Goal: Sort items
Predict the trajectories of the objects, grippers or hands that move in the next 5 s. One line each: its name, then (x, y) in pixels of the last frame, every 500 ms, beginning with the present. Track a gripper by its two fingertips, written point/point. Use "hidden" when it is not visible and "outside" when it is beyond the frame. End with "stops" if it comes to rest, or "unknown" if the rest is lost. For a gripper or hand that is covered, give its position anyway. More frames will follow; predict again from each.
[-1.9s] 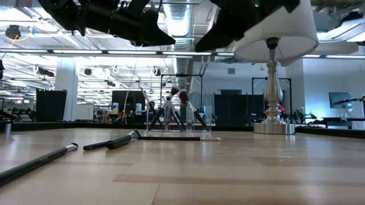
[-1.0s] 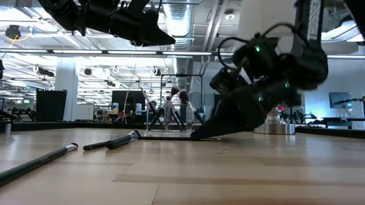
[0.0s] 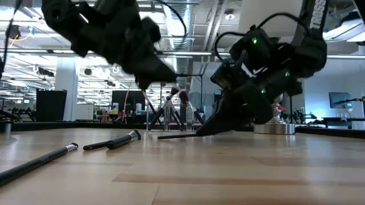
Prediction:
slim black brush with pale bristles: (196, 135) (193, 117) (194, 116) (194, 116) (192, 114) (190, 112) (189, 102) (182, 52) (176, 2) (173, 5) (174, 6)
robot's left gripper: (177, 80)/(176, 75) (185, 117)/(185, 113) (185, 118)/(185, 116) (185, 118)/(185, 116) (185, 118)/(185, 116) (185, 117)/(185, 117) (186, 117)/(186, 116) (182, 55)/(182, 54) (165, 20)/(165, 19) stops
robot's right gripper: (197, 135)/(197, 135) (196, 115)/(196, 115) (196, 116)/(196, 116) (196, 116)/(196, 116) (195, 115)/(195, 115) (193, 112)/(193, 112) (193, 111)/(193, 110) (211, 3)/(211, 7) (188, 16)/(189, 20) outside/(169, 1) outside

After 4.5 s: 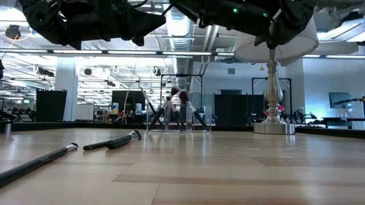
slim black brush with pale bristles: (173, 5) (174, 6) (181, 16) (204, 58) (206, 82) (207, 105) (208, 110) stops
robot's left gripper: (165, 19)/(165, 19) (165, 20)/(165, 19) (167, 31)/(167, 28) (166, 41)/(167, 38) (166, 41)/(167, 38) (158, 73)/(159, 70) (149, 74)/(148, 69) (133, 70)/(132, 66) (134, 124)/(137, 119) (138, 129)/(141, 123) (139, 129)/(142, 124)
robot's right gripper: outside/(169, 1) outside (172, 9)/(172, 10) (200, 62)/(201, 62) (196, 92)/(199, 92) (192, 45)/(195, 46) (174, 48)/(176, 50) (134, 108)/(135, 110) (186, 90)/(186, 90) (206, 69)/(206, 69) (206, 71)/(205, 71)

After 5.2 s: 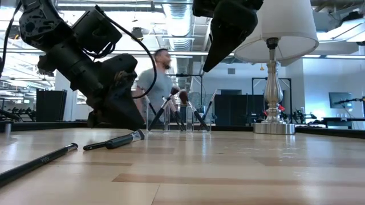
thick black brush with silver ferrule: (125, 140) (120, 139) (116, 140) (116, 140) (116, 140) (118, 139) (128, 126) (141, 98) (150, 74) (159, 51) (161, 38)
thin black fine-tipped brush: (106, 143) (103, 143) (99, 143) (99, 143) (99, 143) (86, 141) (61, 136) (51, 134) (41, 133) (32, 132) (31, 132)
robot's left gripper: (139, 130)/(143, 125) (142, 137)/(146, 132) (148, 105)/(150, 99) (134, 56)/(134, 48) (115, 122)/(117, 119) (126, 127)/(129, 125) (130, 145)/(132, 145) (154, 71)/(155, 70) (164, 53)/(165, 51) (171, 42)/(171, 40) (170, 32)/(169, 29)
robot's right gripper: (206, 71)/(205, 71) (205, 71)/(205, 71) (205, 71)/(205, 71) (206, 71)/(205, 71) (196, 65)/(196, 65) (192, 63)/(192, 63) (192, 62)/(192, 62) (200, 33)/(200, 34) (199, 35)/(198, 38) (181, 35)/(179, 40) (171, 23)/(169, 26)

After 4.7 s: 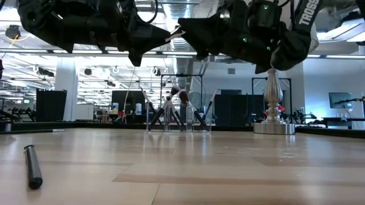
thick black brush with silver ferrule: (163, 41) (160, 36) (164, 66) (186, 76) (185, 87) (184, 99) (183, 110) stops
thin black fine-tipped brush: (29, 132) (32, 132) (30, 132) (29, 132) (29, 132) (29, 132) (29, 132) (29, 132) (29, 132) (40, 132) (67, 133)
robot's left gripper: (170, 39)/(170, 36) (170, 32)/(169, 28) (165, 64)/(167, 59) (163, 67)/(165, 63) (162, 62)/(165, 56) (143, 64)/(147, 60) (104, 103)/(109, 105) (67, 128)/(73, 130) (57, 118)/(64, 120) (52, 133)/(57, 134) (94, 129)/(94, 129)
robot's right gripper: (177, 23)/(175, 29) (171, 21)/(171, 22) (170, 52)/(170, 53) (187, 65)/(188, 65) (180, 92)/(181, 92) (174, 84)/(177, 84) (171, 51)/(176, 54) (172, 54)/(177, 57) stops

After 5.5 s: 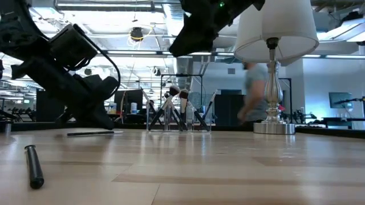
thin black fine-tipped brush: (95, 133) (102, 134) (98, 134) (99, 129) (103, 98) (120, 48) (127, 20) (126, 15) (134, 18) (158, 52) (159, 91)
robot's left gripper: (113, 128)/(113, 128) (114, 125)/(117, 123) (107, 139)/(112, 138) (105, 141)/(105, 141) (126, 99)/(126, 99) (132, 45)/(132, 45) (130, 19)/(130, 18) (129, 14)/(128, 14) (128, 13)/(126, 8) (132, 34)/(133, 30) (134, 42)/(136, 38)
robot's right gripper: (170, 52)/(173, 56) (171, 45)/(172, 50) (171, 47)/(172, 52) (170, 49)/(172, 53) (183, 9)/(182, 14) (148, 26)/(148, 33) (137, 13)/(136, 21) (134, 5)/(134, 10) (134, 7)/(134, 8) (177, 34)/(177, 35) (162, 74)/(162, 74)

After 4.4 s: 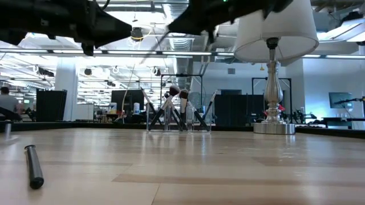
thin black fine-tipped brush: (158, 44) (159, 83) (159, 105) (158, 111) (158, 111) (158, 111) (158, 111) (158, 111) hidden hidden hidden
long black brush with small dark tip: (34, 167) (34, 167) (34, 167) (34, 167) (34, 167) (34, 167) (44, 165) (83, 152) (109, 143) (120, 134) (130, 130)
robot's left gripper: (131, 33)/(132, 28) (134, 41)/(136, 37) (134, 45)/(136, 41) (120, 49)/(114, 42) (79, 114)/(64, 109) (37, 137)/(9, 135) (40, 174)/(21, 178) (56, 152)/(54, 153) (85, 142)/(84, 142) (98, 134)/(96, 134) (103, 127)/(98, 127)
robot's right gripper: (166, 31)/(167, 31) (165, 72)/(166, 72) (162, 77)/(164, 78) (153, 49)/(158, 51) (157, 30)/(161, 36) (152, 11)/(156, 21) outside/(150, 7) (118, 47)/(128, 61) (102, 141)/(120, 141) (109, 140)/(115, 141) (115, 143)/(116, 143)

